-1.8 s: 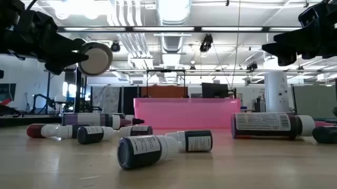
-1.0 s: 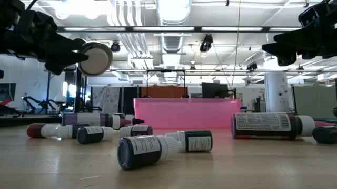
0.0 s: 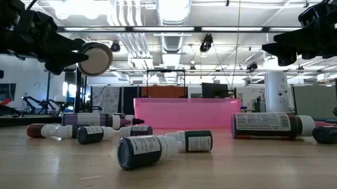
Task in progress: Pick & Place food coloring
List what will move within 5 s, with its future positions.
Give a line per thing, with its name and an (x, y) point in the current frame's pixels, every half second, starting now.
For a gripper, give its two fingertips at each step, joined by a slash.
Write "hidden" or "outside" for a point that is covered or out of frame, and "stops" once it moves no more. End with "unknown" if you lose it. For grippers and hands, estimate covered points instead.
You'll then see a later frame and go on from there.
robot's right gripper: (273, 41)/(263, 48) (273, 41)/(263, 48) (269, 39)/(265, 58) (256, 48)/(257, 64) (277, 80)/(292, 88) (325, 109)/outside outside outside outside outside (309, 119)/(311, 118)

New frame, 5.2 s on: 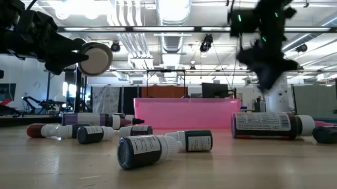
robot's right gripper: (256, 89)/(258, 89) (214, 71)/(221, 74) (239, 69)/(241, 74) (285, 93)/(295, 95) (261, 104)/(281, 109) (250, 107)/(268, 111) (244, 122)/(261, 125) (254, 128)/(267, 130) (245, 106)/(253, 107) (215, 47)/(222, 49) (216, 69)/(223, 71)

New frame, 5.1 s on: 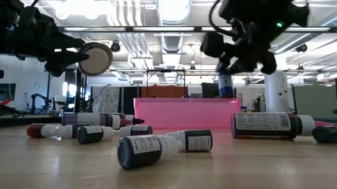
large food coloring bottle with blue nozzle: (225, 86) (222, 93) (219, 100) (221, 104) stops
large food coloring bottle with red nozzle: (276, 125) (276, 125) (276, 125) (276, 125) (274, 126) (271, 126) (270, 126) (268, 126) (265, 126) stops
robot's right gripper: (218, 73)/(225, 75) (214, 83)/(222, 85) (210, 85)/(220, 87) (231, 71)/(237, 75) (306, 125)/(291, 123) (302, 135)/(287, 130) (300, 119)/(297, 118) (317, 104)/(315, 104) (303, 81)/(296, 83) (307, 122)/(278, 116) (296, 131)/(277, 126)

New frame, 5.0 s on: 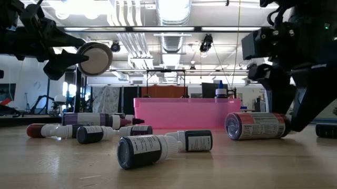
large food coloring bottle with red nozzle: (263, 126) (274, 124) (285, 121) hidden hidden hidden hidden hidden hidden hidden hidden
robot's right gripper: (296, 131)/(277, 126) (298, 133)/(284, 130) (331, 119)/(321, 122) outside outside outside outside outside outside outside outside

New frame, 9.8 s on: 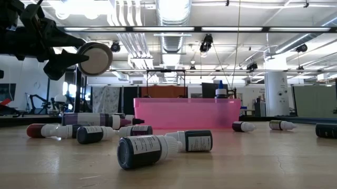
large food coloring bottle with red nozzle: hidden hidden (237, 59) (227, 74) (223, 92) (225, 102) stops
robot's left gripper: (86, 63)/(84, 52) (86, 63)/(84, 52) (86, 63)/(84, 52) (86, 63)/(84, 52) (86, 63)/(84, 52) (86, 63)/(84, 52) (86, 63)/(84, 52) (87, 63)/(87, 53) (89, 51)/(89, 36) (93, 41)/(93, 25) (103, 70)/(107, 61)
robot's right gripper: outside outside (273, 30)/(273, 33) (231, 59)/(232, 60) (225, 77)/(228, 78) (225, 84)/(229, 85) (239, 70)/(241, 71) (241, 49)/(243, 53) (240, 41)/(245, 45) (247, 51)/(252, 55) (247, 57)/(253, 60)

